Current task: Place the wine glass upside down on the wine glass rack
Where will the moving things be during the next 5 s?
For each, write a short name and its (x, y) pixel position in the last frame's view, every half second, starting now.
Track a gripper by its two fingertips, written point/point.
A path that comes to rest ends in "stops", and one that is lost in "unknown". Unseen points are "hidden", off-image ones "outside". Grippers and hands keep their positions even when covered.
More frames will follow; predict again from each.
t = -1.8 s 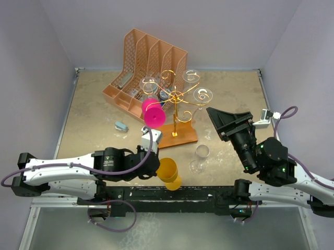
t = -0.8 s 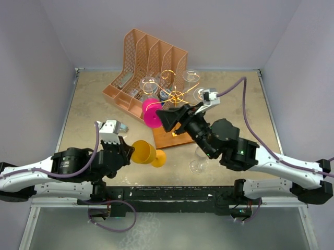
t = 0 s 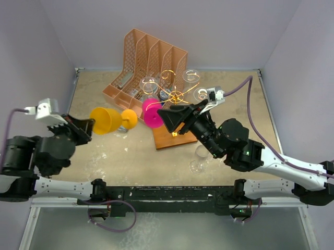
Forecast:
yellow plastic wine glass: (111, 120) (101, 97) (133, 79) (146, 78) (152, 77) (178, 75) (202, 93) (197, 111) (187, 122) (185, 124) (184, 120)
robot's left gripper: (93, 120)/(94, 119) (81, 97)/(82, 96) (109, 78)/(110, 78) (122, 78)/(123, 78) (128, 80)/(128, 80) (127, 93)/(138, 95) (129, 95)/(138, 96) (170, 104)/(179, 105) (178, 109)/(185, 109) (176, 106)/(180, 105) (181, 108)/(182, 108)
robot's right gripper: (158, 109)/(170, 105) (158, 101)/(167, 99) (153, 78)/(156, 83) (170, 63)/(165, 69) (167, 61)/(167, 62) (197, 58)/(197, 58) (216, 77)/(216, 77) (198, 101)/(199, 101) (184, 112)/(185, 112) (182, 116)/(182, 115) (181, 118)/(181, 117)

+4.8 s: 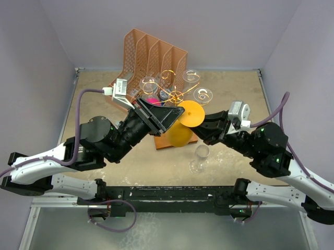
yellow plastic wine glass: (184, 125) (183, 109) (179, 87) (170, 59) (159, 49) (153, 59) (155, 70) (157, 76) (158, 81) (159, 83) (164, 84)
robot's left gripper: (180, 108)/(182, 107) (180, 104)/(181, 104) (172, 78)/(172, 77) (163, 41)/(164, 41) (153, 32)/(153, 31) (148, 42)/(149, 41) (149, 51)/(149, 50) (151, 60)/(151, 59) (153, 63)/(153, 63) (155, 67)/(155, 66) (157, 68)/(158, 67)
robot's right gripper: (181, 118)/(181, 117) (180, 125)/(186, 111) (190, 117)/(198, 103) (192, 117)/(200, 104) (185, 123)/(192, 110) (179, 118)/(187, 108) (184, 103)/(192, 99) stops

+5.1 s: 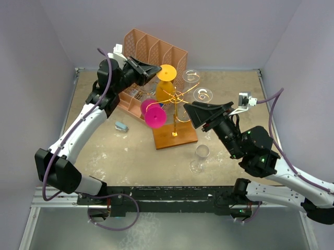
yellow plastic wine glass: (165, 85) (170, 84) (169, 78) (167, 80) (166, 83) (165, 87) stops
robot's left gripper: (160, 68)/(160, 68) (165, 66)/(166, 66) (165, 60)/(165, 59) (160, 62)/(160, 61) (151, 63)/(153, 60) (137, 68)/(143, 63) (136, 102)/(144, 102) (145, 117)/(149, 117) (151, 118)/(152, 118) (151, 113)/(152, 113) (152, 113)/(152, 113)

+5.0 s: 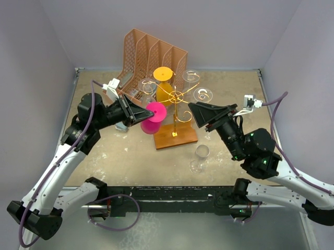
clear champagne flute: (200, 158) (200, 158) (200, 158) (200, 158) (200, 158) (200, 158) (200, 158) (196, 158) (189, 157) (175, 149) (157, 132)
robot's left gripper: (152, 113)/(152, 113) (152, 113)/(153, 111) (147, 119)/(151, 115) (142, 125)/(148, 121) (132, 117)/(140, 117) (126, 115)/(135, 115) (126, 115)/(135, 115) (125, 114)/(133, 114) (123, 113)/(132, 113) (118, 113)/(127, 113) (83, 107)/(93, 104)
robot's right gripper: (190, 103)/(197, 102) (190, 103)/(197, 102) (188, 104)/(195, 103) (190, 113)/(198, 114) (201, 127)/(210, 129) (196, 142)/(203, 143) (193, 147)/(201, 147) (193, 149)/(194, 148) (191, 147)/(192, 147) (183, 143)/(184, 143) (174, 128)/(175, 128)

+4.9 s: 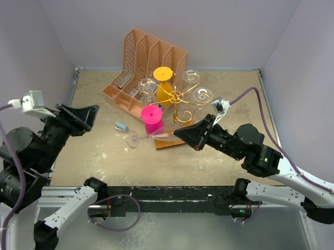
clear champagne flute: (158, 135) (153, 110) (145, 96) (137, 82) (130, 77) (125, 78) (119, 80) (114, 82) (99, 90) (124, 114) (128, 121)
robot's left gripper: (88, 107)/(98, 105) (69, 101)/(77, 99) (103, 87)/(106, 85) (105, 72)/(106, 66) (99, 65)/(98, 60) (93, 61)/(92, 58) (88, 57)/(88, 57) (80, 59)/(80, 59) (72, 66)/(72, 65) (118, 91)/(119, 91) (125, 100)/(126, 101)
robot's right gripper: (175, 131)/(175, 130) (180, 110)/(180, 110) (174, 89)/(174, 89) (157, 84)/(157, 84) (156, 85)/(156, 84) (151, 90)/(150, 90) (146, 95)/(146, 94) (156, 103)/(152, 99) (157, 103)/(162, 96) (136, 114)/(141, 99) (125, 126)/(126, 115)

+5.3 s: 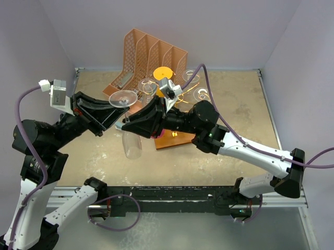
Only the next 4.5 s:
clear champagne flute: (129, 125) (131, 127) (131, 129) (143, 129) (158, 129) (185, 137) (186, 134) (186, 132) (183, 128) (183, 128)
robot's left gripper: (128, 104)/(128, 105) (129, 106)/(130, 107) (131, 108)/(131, 109) (130, 106)/(131, 109) (121, 107)/(127, 117) (109, 105)/(119, 111) (106, 103)/(116, 108) stops
robot's right gripper: (123, 124)/(123, 120) (122, 124)/(123, 118) (123, 123)/(123, 118) (123, 124)/(123, 123) (151, 122)/(151, 121) (182, 128)/(182, 127) (187, 124)/(188, 124) (186, 123)/(186, 123) (183, 120)/(184, 120) (181, 121)/(182, 120)

